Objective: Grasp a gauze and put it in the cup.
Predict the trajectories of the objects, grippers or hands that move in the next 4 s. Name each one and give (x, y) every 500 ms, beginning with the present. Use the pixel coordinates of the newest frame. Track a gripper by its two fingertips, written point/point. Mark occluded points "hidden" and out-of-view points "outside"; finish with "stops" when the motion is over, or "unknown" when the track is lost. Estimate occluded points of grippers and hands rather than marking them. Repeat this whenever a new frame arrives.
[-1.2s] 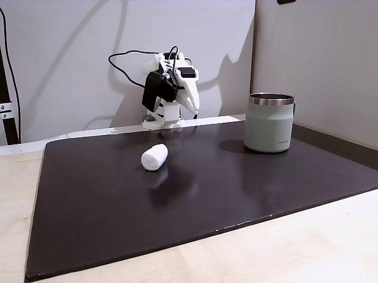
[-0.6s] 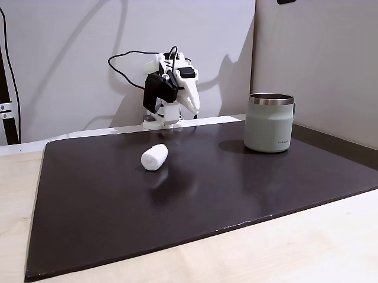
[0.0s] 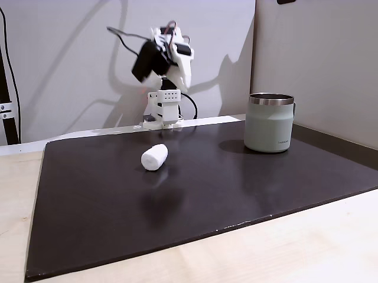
white gauze roll: (154, 157) (154, 157) (154, 157) (153, 156) (149, 156) (150, 134) (191, 112) (231, 89) (263, 71)
white robot gripper: (185, 91)/(188, 89) (168, 107)/(180, 106) (150, 122)/(172, 122) (140, 139)/(166, 140) (142, 159)/(161, 160) (144, 140)/(161, 142) (185, 118)/(200, 118) (226, 95)/(240, 95) (259, 77)/(272, 75)

